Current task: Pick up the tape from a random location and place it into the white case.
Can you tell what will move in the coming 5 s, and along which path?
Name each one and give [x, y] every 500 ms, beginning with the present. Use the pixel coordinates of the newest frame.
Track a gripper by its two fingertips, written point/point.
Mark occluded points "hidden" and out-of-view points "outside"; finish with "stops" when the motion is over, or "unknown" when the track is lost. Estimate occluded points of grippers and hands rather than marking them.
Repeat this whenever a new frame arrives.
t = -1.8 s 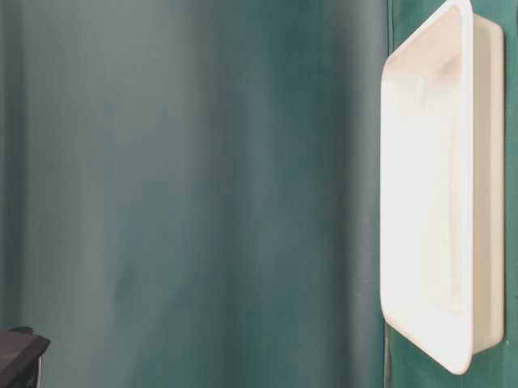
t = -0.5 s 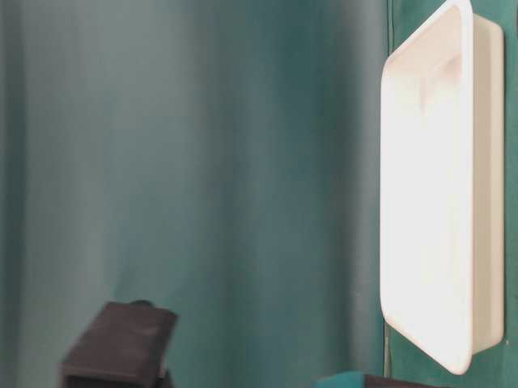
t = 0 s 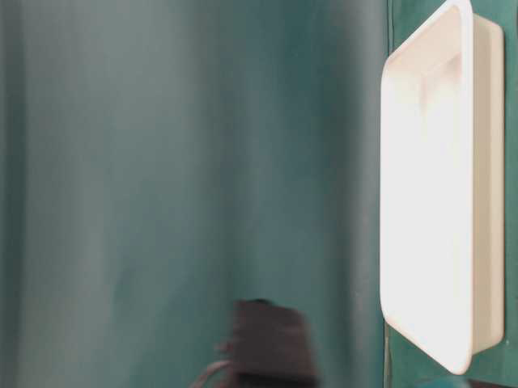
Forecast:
blue tape roll: hidden hidden hidden hidden hidden hidden hidden hidden [295, 386] [287, 368] [282, 325]
left gripper: outside outside outside outside outside outside outside outside outside [282, 367]/[277, 360] [283, 335]/[278, 328]

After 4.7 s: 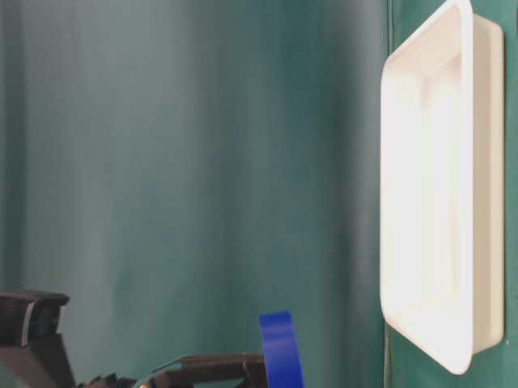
blue tape roll: [282, 356] [283, 303] [284, 251] [288, 205] [294, 183] [295, 184] [317, 184] [390, 188] [448, 192] stops
left gripper: [282, 367]/[277, 360] [284, 313]/[279, 307] [285, 260]/[282, 254] [290, 212]/[287, 207] [296, 188]/[293, 184] [298, 189]/[294, 185] [319, 190]/[316, 186] [395, 193]/[389, 189] [453, 194]/[446, 190] [448, 189]/[440, 186] [358, 196]/[350, 199]

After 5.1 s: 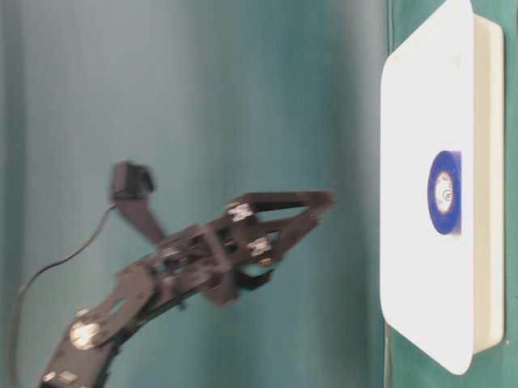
left gripper: [336, 198]/[328, 202] [321, 214]/[309, 233] [288, 249]/[277, 255] [255, 284]/[245, 278] [235, 306]/[226, 292] outside outside outside outside outside outside

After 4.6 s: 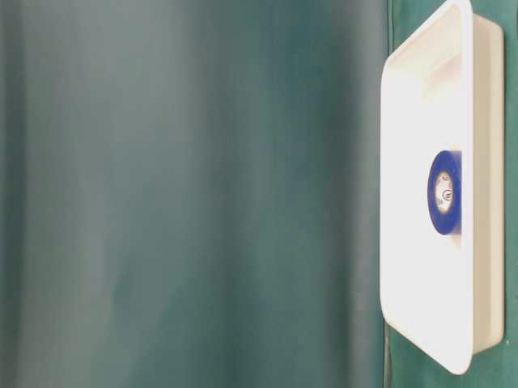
right gripper: outside outside outside [265, 98]/[251, 158] [331, 71]/[302, 140] [386, 50]/[343, 127] [386, 53]/[343, 129] [442, 61]/[385, 135] [506, 71]/[452, 143] [516, 69]/[516, 144] outside

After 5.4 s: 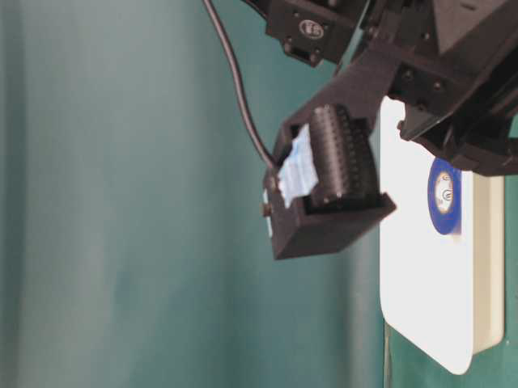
white tape roll: hidden hidden hidden [515, 160] [347, 154] [227, 141] [206, 136] [207, 139] [214, 152] [219, 148] [220, 137]
right gripper: outside outside outside [516, 121]/[516, 147] [360, 126]/[344, 151] [240, 116]/[217, 140] [217, 111]/[194, 135] [219, 117]/[198, 138] [224, 149]/[212, 156] [227, 159]/[220, 156] [228, 150]/[221, 146]

